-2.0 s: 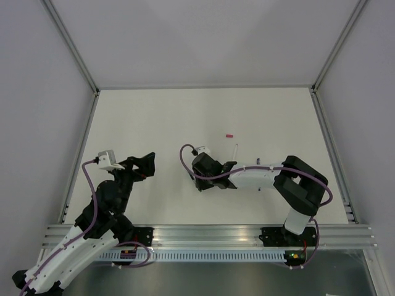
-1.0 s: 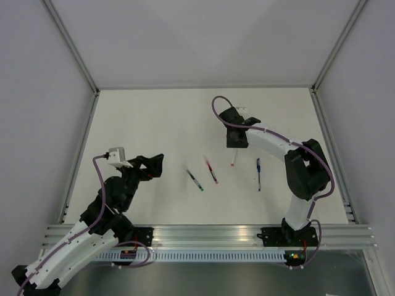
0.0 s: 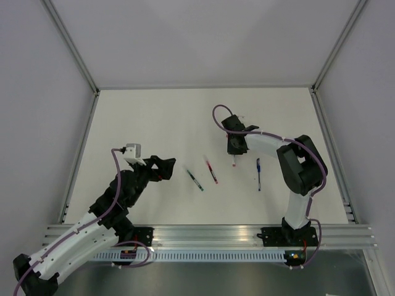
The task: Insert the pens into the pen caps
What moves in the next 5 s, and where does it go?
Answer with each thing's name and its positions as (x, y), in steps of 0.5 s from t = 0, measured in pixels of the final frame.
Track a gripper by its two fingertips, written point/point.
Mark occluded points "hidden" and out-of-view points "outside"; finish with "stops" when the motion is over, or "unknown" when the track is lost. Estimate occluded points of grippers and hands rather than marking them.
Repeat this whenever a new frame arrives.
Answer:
white marker pen: (235, 155) (231, 151) (204, 159) (190, 163) (187, 161) (185, 161) (180, 158) (170, 153) (161, 150) stops
robot's left gripper: (157, 158)/(174, 158) (174, 161)/(190, 165) (191, 164)/(202, 172) (193, 169)/(196, 174) (197, 174)/(198, 175) (194, 173)/(194, 174) (193, 169)/(193, 169) (182, 163)/(183, 163) (171, 158)/(172, 158) stops
robot's right gripper: (234, 153)/(235, 153) (230, 147)/(231, 147) (197, 159)/(197, 158) (187, 165)/(188, 164) (186, 160)/(186, 160) (181, 161)/(181, 161) (181, 149)/(196, 141) (215, 92)/(237, 83) (228, 125)/(240, 116) (228, 135)/(234, 129) (228, 137)/(233, 132)

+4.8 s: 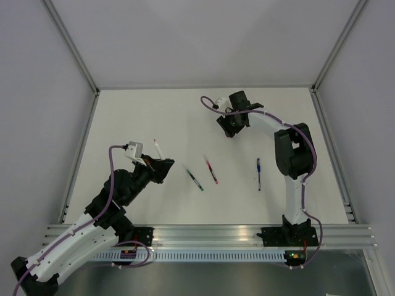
pink pen cap: (230, 136) (230, 136) (230, 136) (224, 148) (221, 154) hidden hidden hidden hidden (221, 153) (222, 154)
robot's right gripper: (228, 135)/(234, 129) (229, 136)/(231, 134) (230, 136)/(231, 135) (220, 155)/(225, 148) (218, 144)/(227, 139) (212, 148)/(221, 153) (214, 147)/(221, 154) (216, 149)/(221, 154) (220, 148)/(225, 155) (224, 151)/(226, 155) (224, 152)/(225, 153)

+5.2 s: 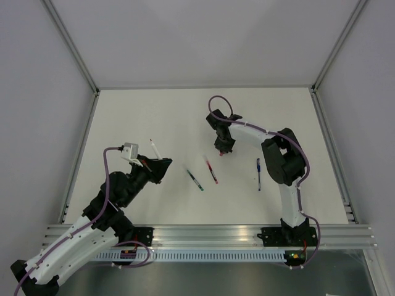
white marker pen: (156, 150) (167, 154) (187, 162) (194, 171) (195, 171) (197, 170) (197, 170) (197, 170) (195, 170) (193, 172) (193, 176)
pink pen cap: (222, 154) (230, 161) (230, 140) (218, 140) (210, 141) (204, 143) (197, 144) (197, 149) (197, 152) (194, 157) (194, 163)
robot's left gripper: (170, 158)/(171, 159) (178, 163)/(178, 164) (195, 174)/(196, 175) (204, 186)/(204, 187) (204, 192)/(204, 193) (205, 189)/(205, 190) (207, 188)/(206, 189) (206, 188)/(206, 189) (205, 188)/(205, 189) (204, 190)/(203, 191) (202, 194)/(201, 195)
robot's right gripper: (224, 152)/(225, 153) (231, 159)/(233, 159) (230, 141)/(232, 140) (216, 134)/(217, 133) (213, 146)/(213, 145) (200, 145)/(200, 143) (197, 141)/(197, 140) (197, 146)/(197, 145) (198, 151)/(197, 149) (193, 152)/(192, 151) (194, 162)/(194, 161)

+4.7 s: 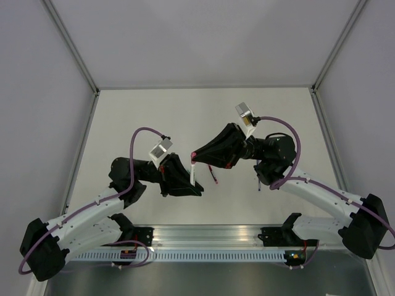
white marker pen: (193, 173) (193, 178) (190, 177) (188, 177) (189, 176) (190, 176) (191, 176) (191, 177) (192, 177) (192, 179) (191, 182)
pink pen cap: (193, 158) (194, 165) (190, 165) (188, 165) (190, 165) (190, 165) (191, 165) (192, 165) (192, 166) (193, 168) (194, 170)
robot's left gripper: (203, 190)/(202, 191) (201, 196)/(200, 197) (198, 195)/(198, 196) (198, 191)/(197, 193) (200, 192)/(200, 193) (200, 192)/(200, 193) (201, 192)/(200, 193) (201, 192)/(200, 193) (201, 193)/(200, 194) (201, 194)/(200, 195) (199, 198)/(198, 199)
robot's right gripper: (193, 156)/(193, 154) (194, 163)/(194, 162) (193, 170)/(189, 164) (196, 158)/(195, 145) (189, 149)/(192, 135) (186, 150)/(187, 136) (184, 156)/(184, 145) (181, 157)/(181, 151) (181, 158)/(181, 155) (184, 160)/(184, 160) (185, 165)/(185, 165)

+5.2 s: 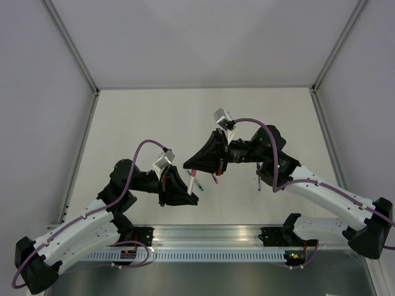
white marker pen: (191, 183) (191, 180) (188, 172) (183, 170) (185, 176) (185, 178) (184, 179) (183, 179) (183, 179) (182, 180) (180, 182)
pink pen cap: (194, 171) (194, 168) (189, 160) (182, 158) (184, 165) (185, 168) (184, 168) (182, 168) (183, 168) (181, 169) (179, 172)
robot's left gripper: (198, 199)/(198, 200) (198, 197)/(198, 198) (199, 185)/(198, 186) (196, 185)/(196, 187) (196, 192)/(196, 193) (196, 194)/(195, 195) (196, 194)/(195, 195) (195, 194)/(194, 196) (195, 194)/(194, 196) (194, 195)/(193, 197) (193, 197)/(192, 199)
robot's right gripper: (184, 165)/(184, 165) (186, 164)/(186, 164) (187, 180)/(187, 180) (197, 168)/(197, 168) (186, 160)/(188, 147) (178, 164)/(179, 150) (179, 165)/(180, 153) (184, 169)/(184, 156) (184, 167)/(184, 158) (186, 169)/(186, 166) (191, 178)/(189, 162)

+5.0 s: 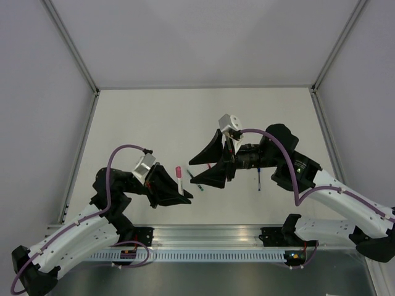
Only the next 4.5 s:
white marker pen: (180, 183) (180, 183) (180, 183) (181, 183) (182, 183) (183, 183) (184, 179) (186, 179) (188, 180) (191, 179)
pink pen cap: (178, 172) (179, 172) (179, 173) (180, 172) (181, 172) (183, 172) (184, 168) (187, 168) (191, 170) (195, 170)
robot's right gripper: (191, 178)/(189, 162) (176, 171)/(175, 150) (172, 169)/(169, 151) (172, 170)/(168, 157) (171, 169)/(169, 163) (172, 169)/(172, 169) (173, 165)/(173, 164) (176, 161)/(176, 160) (180, 168)/(179, 167) (186, 165)/(186, 165)

